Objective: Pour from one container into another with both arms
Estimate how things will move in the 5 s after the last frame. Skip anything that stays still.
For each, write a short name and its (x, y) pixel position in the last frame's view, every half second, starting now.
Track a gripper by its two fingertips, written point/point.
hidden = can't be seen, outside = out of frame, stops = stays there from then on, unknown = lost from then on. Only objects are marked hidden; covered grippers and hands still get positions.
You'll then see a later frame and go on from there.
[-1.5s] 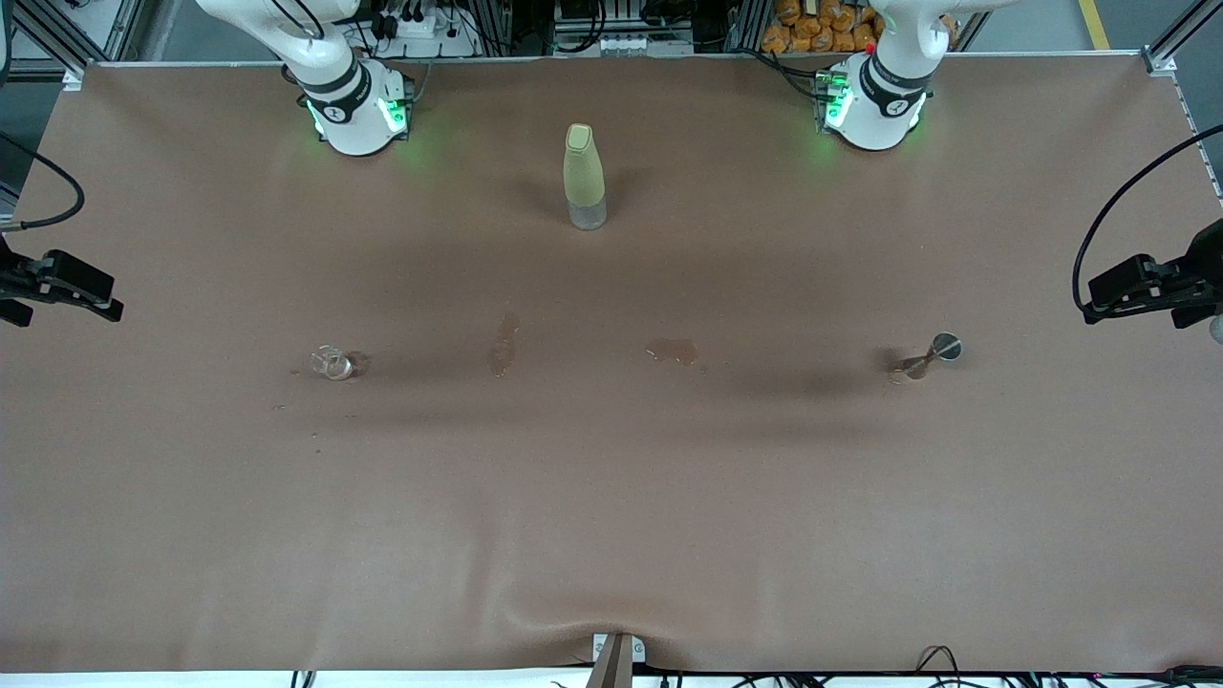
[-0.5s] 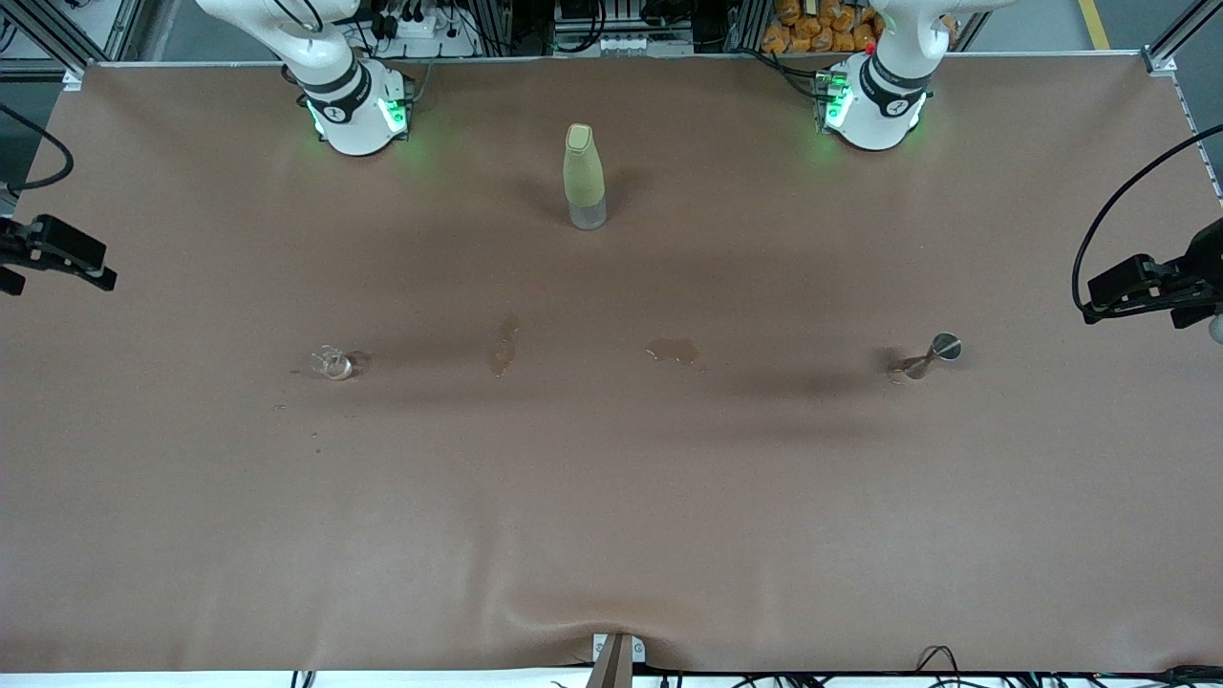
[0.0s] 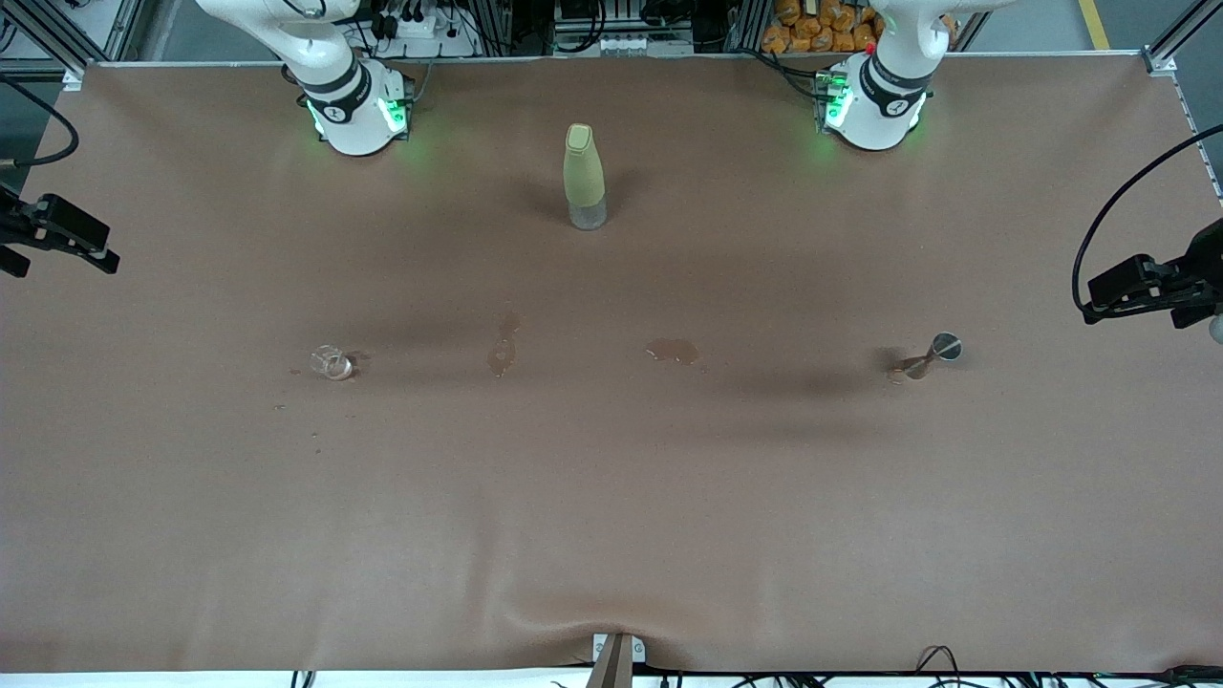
robot's left gripper: (1088, 318)/(1170, 321) (1088, 318)/(1169, 321) (1088, 319)/(1169, 321) (1089, 319)/(1170, 321) (1088, 321)/(1169, 323) (1104, 321)/(1185, 322) (1118, 320)/(1200, 321) (1131, 318)/(1213, 320) (1164, 312)/outside (1163, 313)/outside (1091, 316)/(1126, 366)
robot's right gripper: (30, 270)/(114, 267) (30, 270)/(113, 267) (28, 270)/(111, 267) (25, 270)/(108, 267) (23, 273)/(108, 265) (14, 276)/(101, 261) outside/(47, 242) outside outside outside/(18, 247) (47, 335)/(84, 276)

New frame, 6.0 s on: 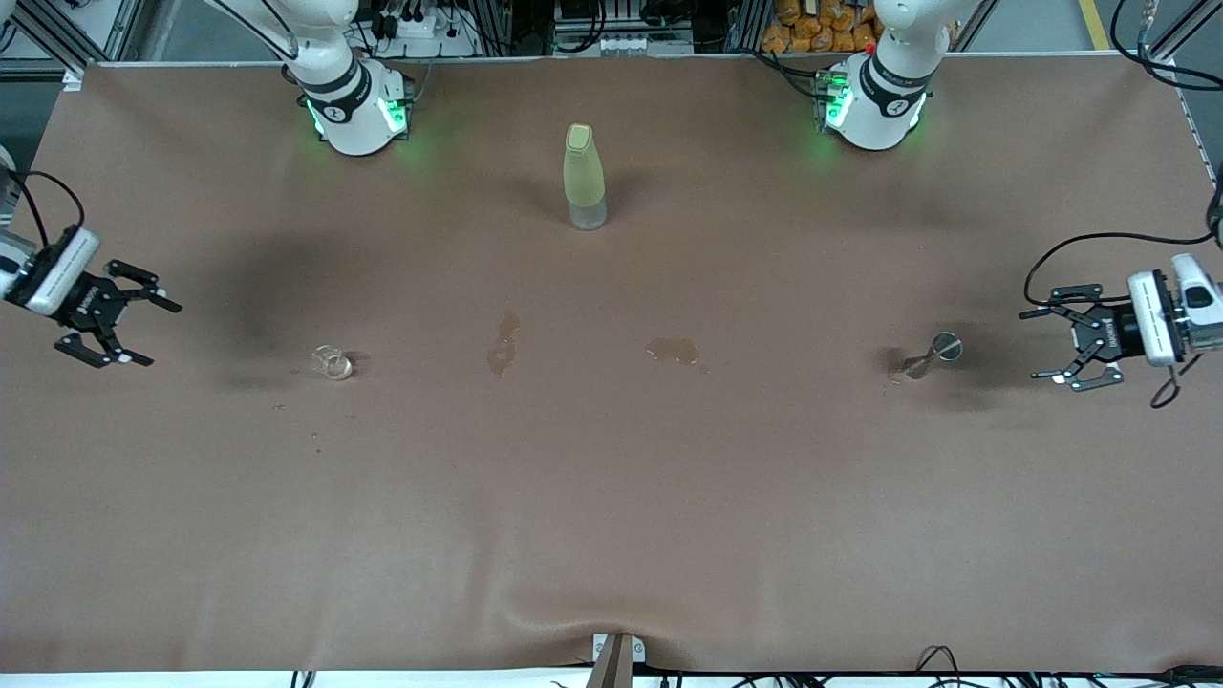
steel jigger: (933, 355) (933, 355) (933, 355) (933, 355) (933, 355) (933, 355) (933, 356) (932, 358) (930, 363) (923, 369) (880, 379)
robot's left gripper: (1021, 320)/(1033, 376) (985, 325)/(994, 377) (960, 334)/(969, 384) (942, 340)/(951, 384) (930, 345)/(938, 381) (923, 351)/(930, 380) (922, 354)/(929, 380) (919, 356)/(925, 381) (916, 363)/(919, 376) (911, 370)/(914, 381) (864, 383)/(866, 395)
robot's right gripper: (152, 362)/(178, 312) (198, 379)/(222, 333) (230, 383)/(252, 338) (252, 381)/(273, 336) (272, 383)/(292, 339) (283, 384)/(303, 340) (290, 383)/(310, 338) (298, 385)/(318, 341) (314, 388)/(333, 344) (329, 392)/(347, 347) (342, 393)/(359, 349)

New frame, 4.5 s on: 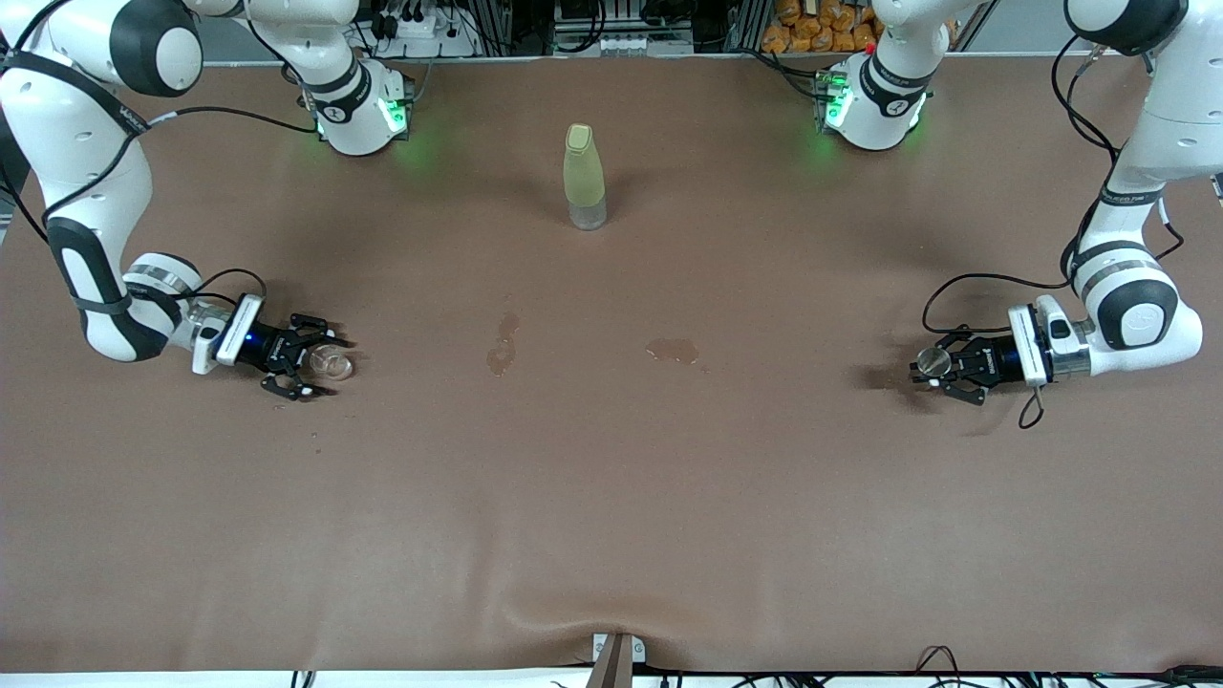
small clear glass cup: (333, 363) (333, 363) (332, 363) (331, 363) (329, 364) (320, 365) (308, 359) (297, 338) (288, 312) (305, 295) (357, 290)
steel jigger: (923, 369) (880, 379) (818, 388) (748, 396) (678, 395) (620, 371) (586, 343) (560, 327) (534, 322) (514, 318) (507, 317)
robot's left gripper: (911, 370)/(913, 381) (864, 383)/(865, 395) (818, 400)/(820, 413) (735, 412)/(738, 425) (658, 399)/(661, 412) (610, 379)/(613, 391) (571, 341)/(572, 352) (550, 330)/(551, 341) (524, 325)/(524, 336) (500, 318)/(500, 329) (496, 320)/(496, 331)
robot's right gripper: (329, 392)/(347, 347) (342, 393)/(359, 349) (343, 394)/(360, 350) (355, 384)/(363, 361) (357, 381)/(360, 373) (353, 384)/(356, 376) (335, 381)/(338, 372) (338, 353)/(341, 344) (313, 315)/(315, 305) (356, 299)/(356, 289) (411, 300)/(411, 290)

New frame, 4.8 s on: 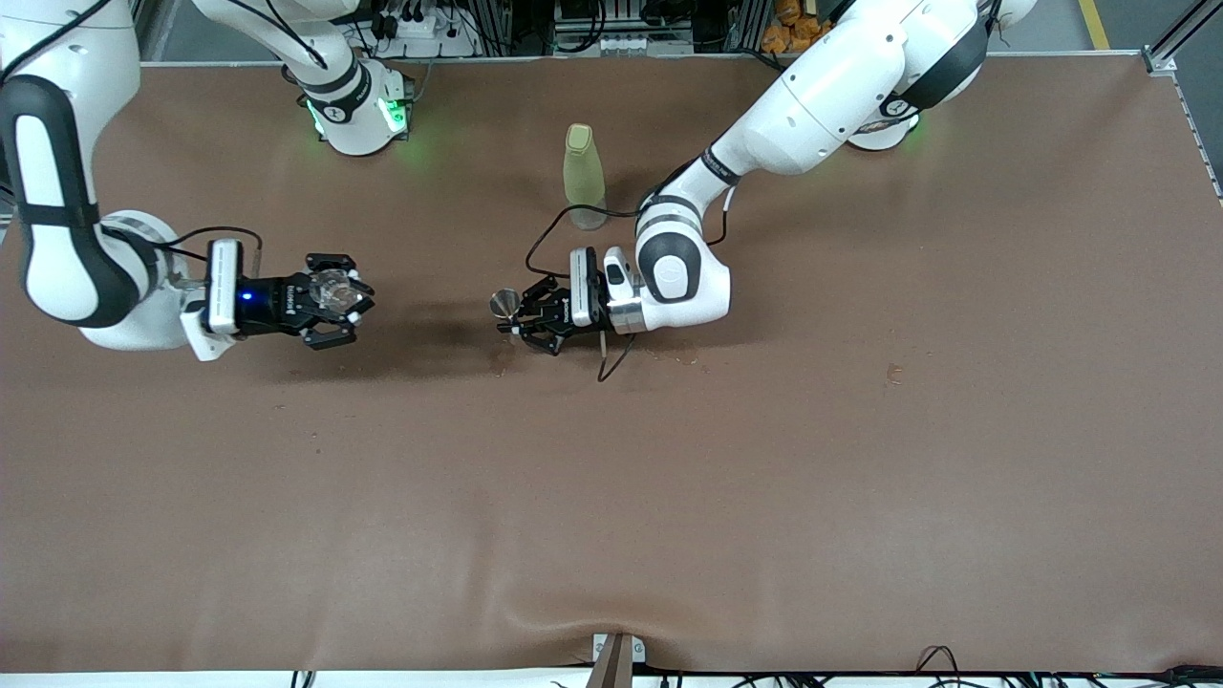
small clear glass cup: (336, 292) (389, 286) (443, 279) (486, 272) (490, 269) (493, 268) (498, 267) (505, 265) stops
robot's right gripper: (385, 299)/(385, 288) (454, 296)/(454, 286) (507, 288)/(507, 278) (529, 278)/(529, 267) (532, 274)/(532, 264) (535, 271)/(535, 261) (541, 266)/(540, 256) (547, 260)/(546, 250) stops

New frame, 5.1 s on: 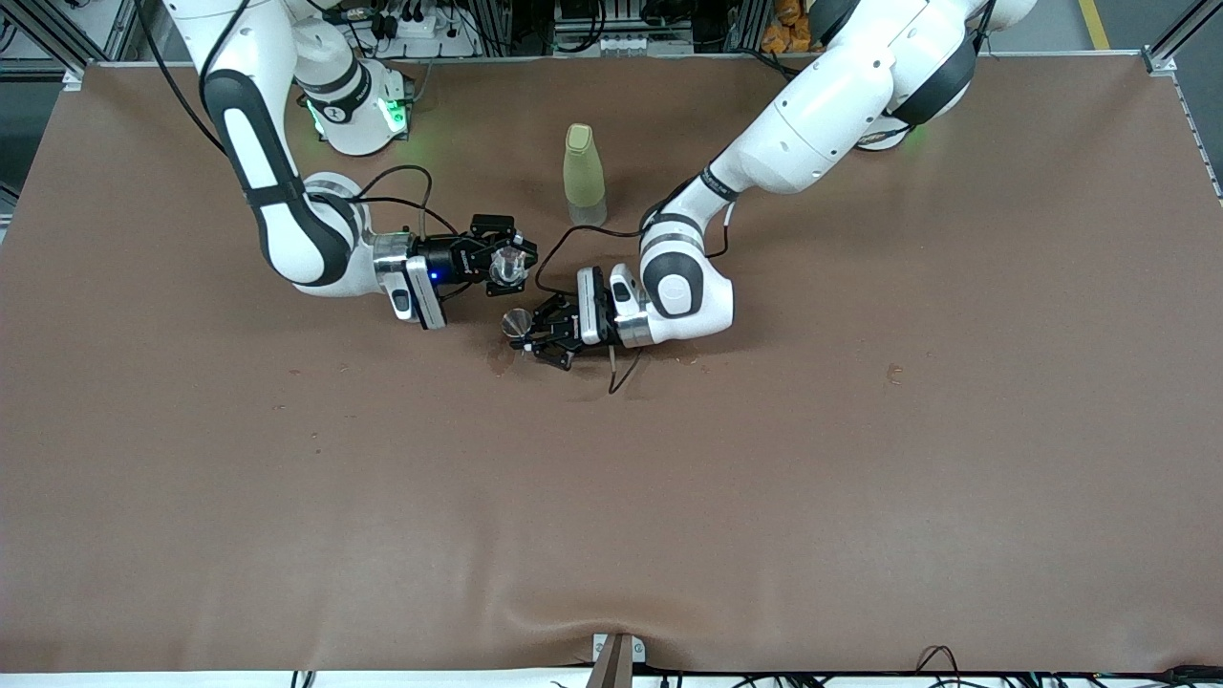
small clear glass cup: (508, 266) (508, 268) (508, 270) (507, 272) (506, 274) (506, 276) (506, 279) (506, 282) (505, 285) (504, 288) (494, 288)

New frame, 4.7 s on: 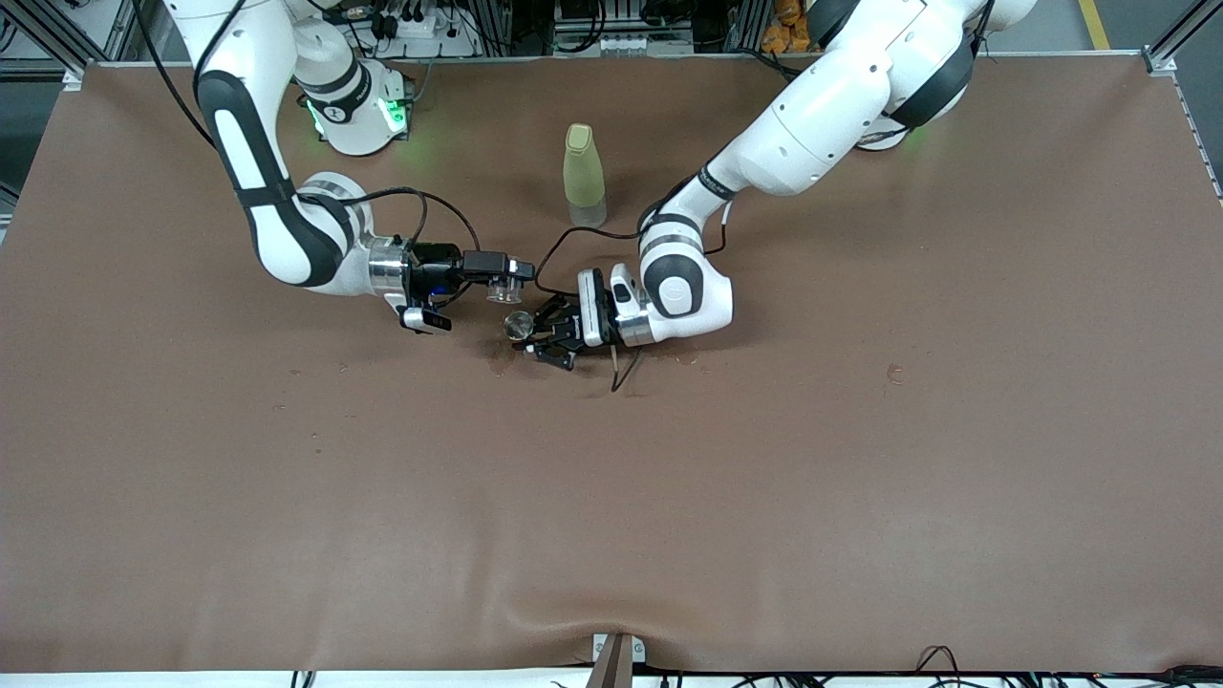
small clear glass cup: (504, 289) (485, 288) (445, 289) (336, 297) (306, 321) (306, 340) (310, 349) (313, 360) (326, 365) (342, 367) (342, 369)
steel jigger: (520, 333) (534, 344) (557, 353) (612, 350) (689, 338) (795, 325) (878, 317) (918, 316) (924, 322) stops
robot's left gripper: (511, 336)/(512, 347) (523, 346)/(524, 357) (543, 358)/(545, 369) (596, 354)/(598, 366) (679, 342)/(681, 354) (778, 329)/(780, 340) (868, 322)/(870, 333) (907, 320)/(911, 331) (907, 328)/(910, 339) (907, 322)/(914, 345) (915, 310)/(930, 354)
robot's right gripper: (547, 271)/(545, 269) (548, 267)/(546, 263) (486, 283)/(485, 274) (380, 299)/(380, 288) (342, 331)/(344, 320) (342, 350)/(343, 341) (349, 357)/(350, 348) (343, 380)/(345, 371) (359, 379)/(360, 370) (372, 380)/(374, 371) (373, 383)/(375, 370)

